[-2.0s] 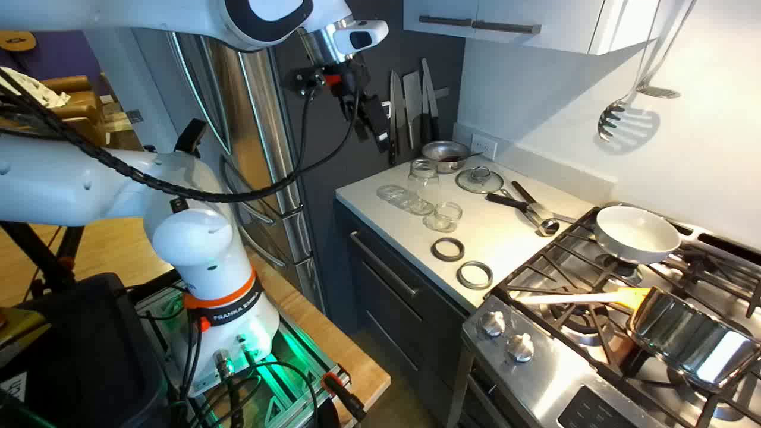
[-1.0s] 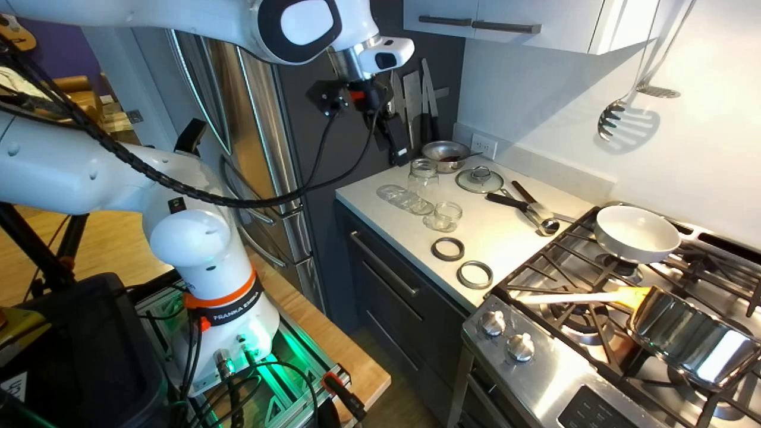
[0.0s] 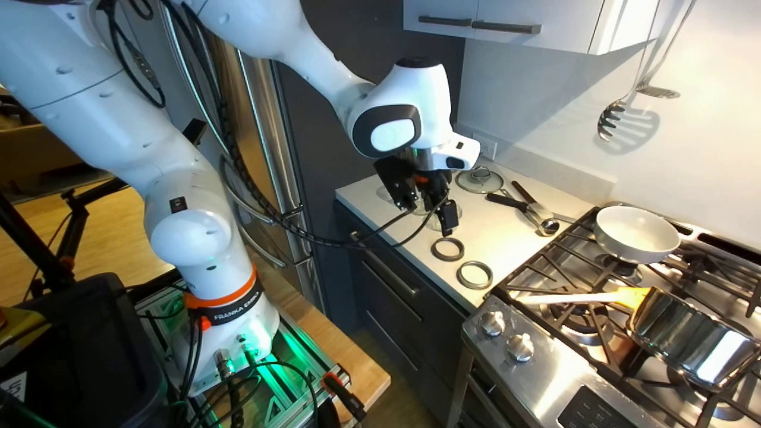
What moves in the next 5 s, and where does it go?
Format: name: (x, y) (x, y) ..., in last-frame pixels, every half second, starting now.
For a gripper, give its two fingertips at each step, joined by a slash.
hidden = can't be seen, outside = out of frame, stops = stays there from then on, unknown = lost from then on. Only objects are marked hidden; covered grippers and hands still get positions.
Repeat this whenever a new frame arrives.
gripper: (448, 234)/(430, 212) (449, 245)/(432, 222) (449, 251)/(435, 225) (452, 257)/(440, 231) (454, 267)/(444, 241) (453, 272)/(444, 247) (453, 268)/(445, 245) (453, 261)/(449, 250) (454, 265)/(448, 247) (450, 261)/(449, 256) (451, 259)/(450, 257)

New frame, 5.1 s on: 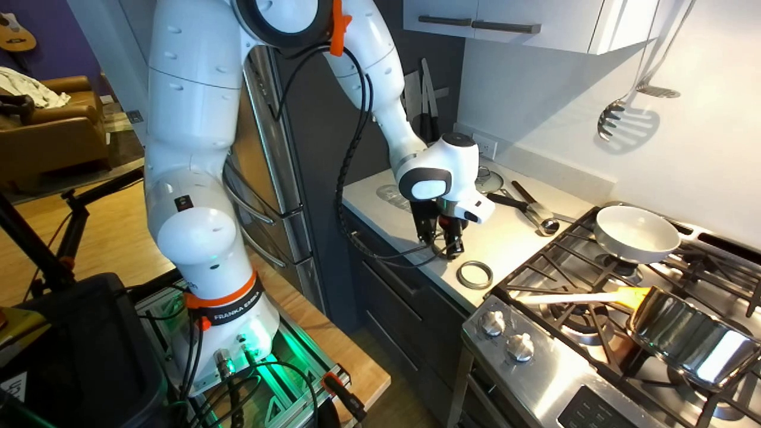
dark metal jar ring: (447, 246) (444, 232) (436, 201) (428, 177) (425, 167) stops
gripper: (451, 259)/(451, 257) (454, 243)/(453, 242) (449, 208)/(447, 207) (441, 173)/(438, 173) (442, 175)/(440, 174) (440, 169)/(438, 169) stops

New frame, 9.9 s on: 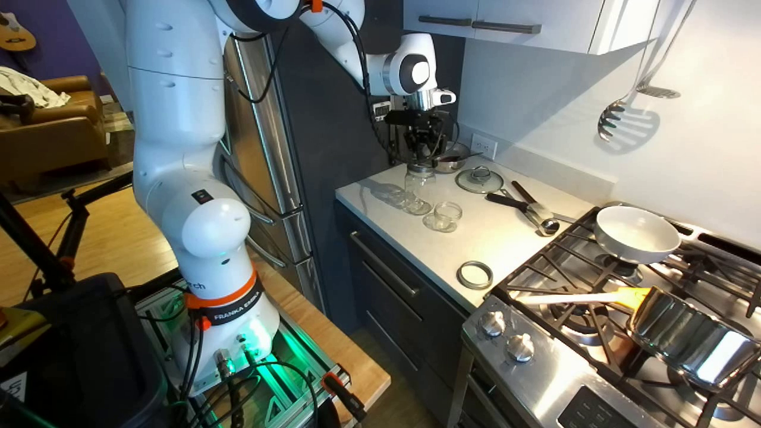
gripper: (436, 167)/(422, 165) (438, 166)/(416, 163) (438, 165)/(414, 162) (439, 166)/(415, 163) (439, 167)/(414, 164) (438, 169)/(414, 166) (438, 169)/(414, 166) (442, 158)/(417, 156) (450, 161)/(423, 157) (460, 189)/(430, 180) (460, 186)/(431, 177)

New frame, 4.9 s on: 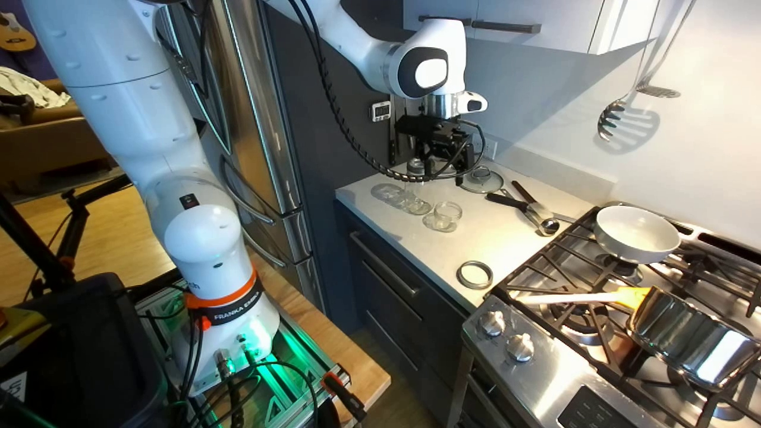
silver metal jar ring: (474, 275) (474, 275) (474, 275) (474, 275) (474, 275) (478, 271) (482, 266) (486, 260) (484, 233) (483, 209) (485, 222)
gripper: (460, 185)/(430, 177) (472, 214)/(448, 199) (480, 247)/(465, 226) (484, 267)/(473, 245) (487, 273)/(480, 250) (486, 272)/(481, 251) (483, 270)/(481, 258) (484, 260)/(484, 258) (490, 240)/(489, 239) (478, 207)/(478, 207) (465, 197)/(465, 197)

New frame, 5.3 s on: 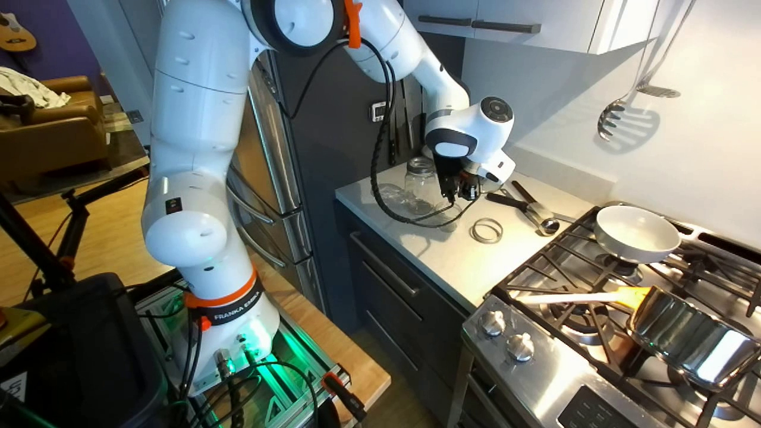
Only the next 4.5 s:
silver metal jar ring: (486, 229) (501, 228) (505, 229) (505, 229) (505, 229) (507, 229) (508, 229) (510, 228) (512, 224) (501, 216)
gripper: (461, 197)/(461, 197) (473, 210)/(471, 201) (505, 236)/(494, 215) (512, 237)/(499, 215) (520, 244)/(510, 222) (519, 249)/(511, 229) (520, 246)/(513, 230) (517, 243)/(515, 238) (517, 240)/(517, 239) (513, 234)/(512, 232)

